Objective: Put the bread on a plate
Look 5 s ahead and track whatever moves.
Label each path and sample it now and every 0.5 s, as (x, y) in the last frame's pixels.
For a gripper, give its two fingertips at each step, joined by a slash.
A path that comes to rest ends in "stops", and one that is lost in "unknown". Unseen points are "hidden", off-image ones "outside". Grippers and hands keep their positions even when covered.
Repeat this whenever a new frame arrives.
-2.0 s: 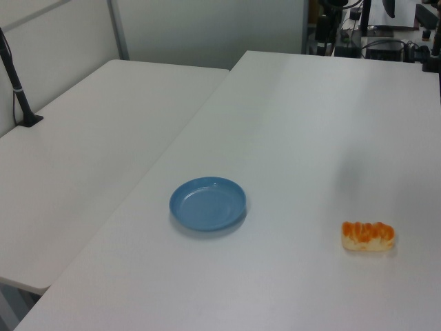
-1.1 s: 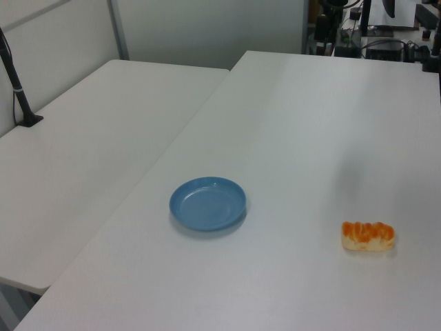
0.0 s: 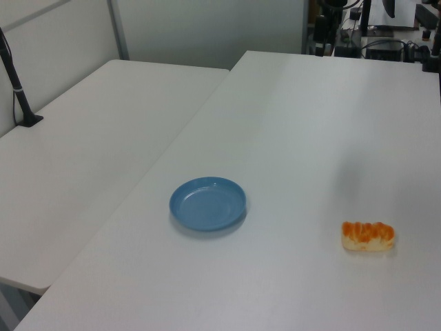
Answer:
orange-topped bread roll: (368, 237) (368, 237) (368, 237) (368, 237) (368, 237) (368, 237) (368, 237) (368, 237) (366, 235) (344, 206) (301, 154)
gripper: (331, 45)/(320, 57) (331, 46)/(320, 58) (343, 55)/(336, 68) (367, 87)/(369, 104) (356, 145)/(358, 164) (374, 188)/(383, 213) (378, 216)/(384, 244) (370, 217)/(374, 246) (377, 230)/(381, 253) (358, 212)/(357, 225) (310, 149)/(306, 159)

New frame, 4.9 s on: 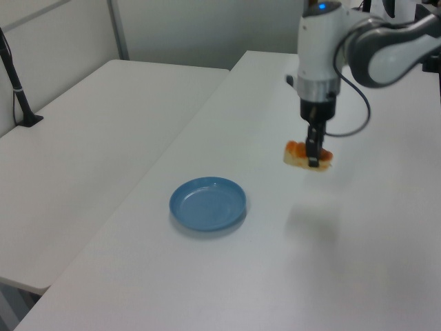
orange-topped bread roll: (308, 156) (268, 144) (237, 150) (223, 163) (215, 184) (211, 199) (209, 204) stops
gripper: (318, 158)/(315, 168) (278, 145)/(273, 154) (248, 152)/(242, 161) (233, 165)/(227, 174) (224, 187)/(218, 196) (225, 187)/(216, 201) (227, 183)/(214, 204) (255, 127)/(239, 146) (309, 44)/(293, 58) (342, 20)/(328, 30) (333, 33)/(320, 44)

